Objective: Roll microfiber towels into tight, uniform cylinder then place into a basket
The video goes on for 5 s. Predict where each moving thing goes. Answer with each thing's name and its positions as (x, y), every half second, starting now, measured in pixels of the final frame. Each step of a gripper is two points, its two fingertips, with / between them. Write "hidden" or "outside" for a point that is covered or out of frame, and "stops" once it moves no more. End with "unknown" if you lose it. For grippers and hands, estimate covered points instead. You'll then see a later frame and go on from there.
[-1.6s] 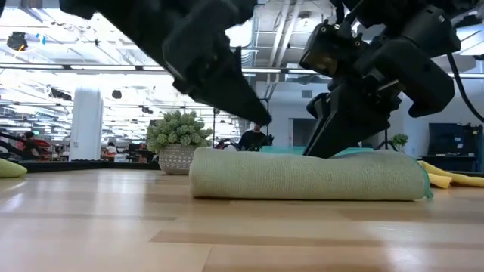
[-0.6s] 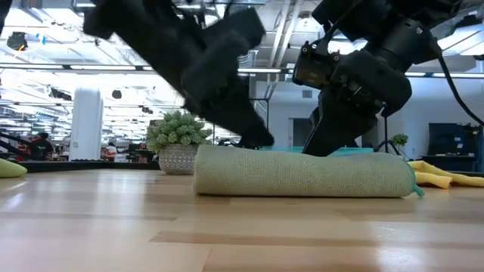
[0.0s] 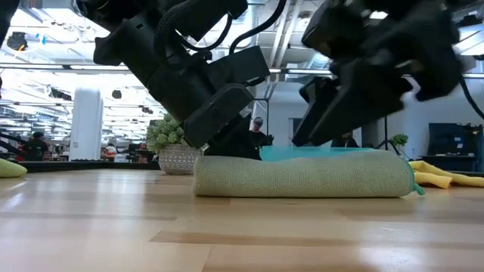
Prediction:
rolled light green towel: (305, 175) (304, 175) (302, 175) (305, 175) (318, 152) (335, 110) (318, 122) (315, 153) (317, 162) stops
robot's left gripper: (264, 184)/(265, 184) (261, 178)/(261, 178) (237, 126)/(237, 126) (238, 126)/(238, 126) (198, 128)/(198, 128) (180, 112)/(180, 112) (197, 108)/(197, 108) (210, 115)/(210, 115) (226, 107)/(226, 107) (218, 114)/(218, 114) (211, 126)/(211, 126)
robot's right gripper: (312, 143)/(294, 144) (296, 187)/(280, 175) (275, 139)/(267, 147) (286, 200)/(281, 200) (305, 167)/(304, 167) (314, 94)/(313, 94) (307, 118)/(307, 117) (296, 153)/(297, 152) (297, 149)/(299, 144) (279, 118)/(280, 118) (309, 78)/(308, 79)

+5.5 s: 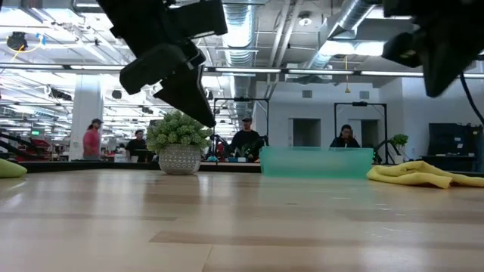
yellow microfiber towel: (430, 175) (430, 175) (412, 175) (321, 162) (276, 168) (283, 179) (282, 177) (278, 171) (301, 162) (316, 147) (315, 92)
robot's left gripper: (212, 125)/(212, 125) (224, 118)/(224, 118) (227, 116)/(227, 116) (211, 79)/(211, 79) (209, 90)/(209, 90) (258, 136)/(258, 138) (261, 137)/(261, 141) (269, 129)/(270, 133) (297, 99)/(302, 108) (296, 121)/(302, 133) (279, 28)/(279, 28)
robot's right gripper: (437, 93)/(433, 94) (469, 161)/(459, 158) (428, 190)/(425, 188) (305, 53)/(305, 53) (342, 127)/(343, 129) (361, 149)/(356, 147) (321, 186)/(314, 178) (310, 148)/(310, 148) (324, 94)/(323, 94) (345, 52)/(344, 52) outside

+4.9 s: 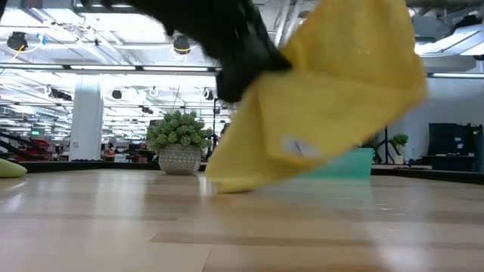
yellow microfiber towel: (321, 95) (287, 79) (318, 112) (323, 126) (329, 140) (329, 151) (319, 157) (322, 171) (328, 184) (300, 183) (274, 181)
robot's left gripper: (289, 66)/(289, 66) (263, 11)/(265, 13) (295, 47)/(300, 45) (280, 89)/(282, 93) (248, 35)/(248, 35) (255, 67)/(256, 64) (269, 33)/(268, 20) (287, 70)/(289, 66) (290, 139)/(293, 148) (213, 170)/(216, 183) (225, 155)/(230, 166)
robot's right gripper: outside outside outside outside (364, 20)/(363, 20) (358, 32)/(358, 32) (341, 52)/(341, 53) (367, 147)/(367, 146) (370, 144)/(374, 139) (389, 133)/(378, 132) (360, 179)/(350, 173)

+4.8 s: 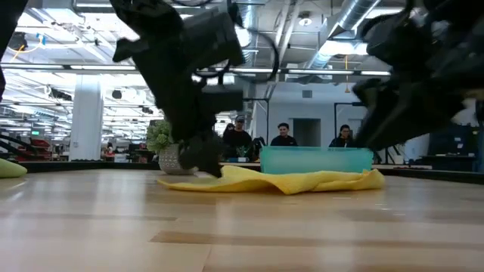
yellow microfiber towel: (274, 181) (274, 181) (283, 183) (307, 187) (321, 190) (321, 190) (321, 190) (322, 189) (325, 189) stops
robot's left gripper: (214, 163)/(217, 175) (222, 162)/(227, 174) (206, 166)/(210, 180) (222, 168)/(223, 182) (220, 153)/(218, 168) (207, 166)/(191, 183) (189, 195)/(162, 213) (195, 194)/(194, 195) (185, 191)/(185, 191) stops
robot's right gripper: (371, 149)/(356, 146) (366, 190)/(358, 185) (459, 189)/(446, 188) (407, 164)/(394, 165) (457, 165)/(439, 167) (425, 165)/(410, 166) (429, 154)/(407, 158) outside outside/(464, 176) outside/(468, 187) outside

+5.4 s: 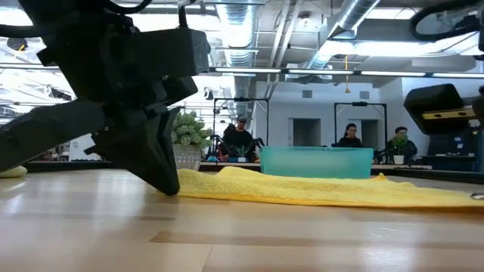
yellow microfiber towel: (330, 190) (330, 192) (331, 193) (337, 186) (340, 188) (339, 193) (341, 193) (342, 188) (337, 176) (344, 153) (343, 153)
robot's left gripper: (175, 192)/(175, 192) (174, 193)/(174, 193) (174, 193)/(174, 193) (169, 186)/(169, 186) (173, 151)/(173, 151) (187, 190)/(166, 206) (201, 206)/(188, 215) (195, 212)/(195, 212) (191, 127)/(191, 127) (206, 96)/(206, 96) (248, 117)/(248, 117)
robot's right gripper: outside outside outside outside outside outside outside outside outside outside (448, 129)/(448, 129)

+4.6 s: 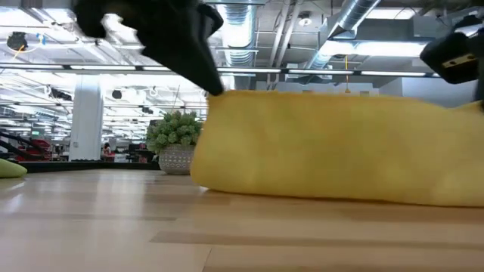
yellow microfiber towel: (346, 148) (342, 154) (337, 159) (333, 165) (327, 169) (324, 172) (327, 168) (331, 161) (340, 156) (349, 150) (347, 158)
robot's left gripper: (221, 95)/(221, 95) (250, 124)/(250, 124) (236, 132)/(236, 132) (231, 123)/(231, 123) (218, 138)/(218, 138) (221, 136)/(221, 136) (229, 133)/(229, 133) (221, 110)/(221, 110) (217, 104)/(217, 104) (221, 121)/(221, 121) (225, 118)/(225, 118)
robot's right gripper: outside (444, 136)/(444, 136) (417, 146)/(417, 145) (413, 144)/(413, 144) (400, 141)/(400, 140) (387, 157)/(387, 156) (410, 148)/(410, 148) (412, 113)/(412, 113) (430, 111)/(430, 111) (446, 119)/(445, 120) (446, 131)/(446, 131)

